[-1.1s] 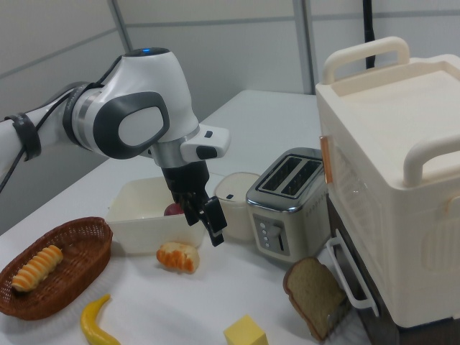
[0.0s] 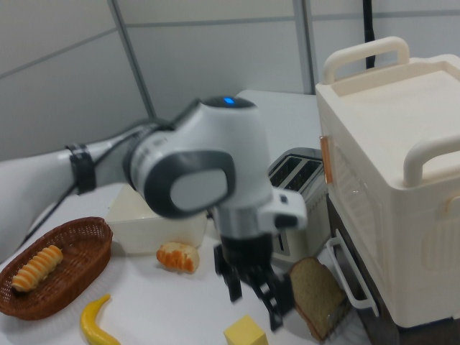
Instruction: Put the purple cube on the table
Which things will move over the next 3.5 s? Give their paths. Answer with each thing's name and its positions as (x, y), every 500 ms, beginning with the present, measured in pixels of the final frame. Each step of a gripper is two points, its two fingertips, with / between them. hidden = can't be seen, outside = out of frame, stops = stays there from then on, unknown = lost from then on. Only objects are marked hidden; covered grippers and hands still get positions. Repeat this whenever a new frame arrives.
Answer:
purple cube: hidden hidden hidden hidden (224, 297) (216, 302) (208, 307) (202, 310)
gripper: (276, 326)/(239, 301) outside outside outside (249, 313)/(226, 302) (222, 296)/(195, 282) (221, 287)/(194, 271) (213, 248)/(189, 232)

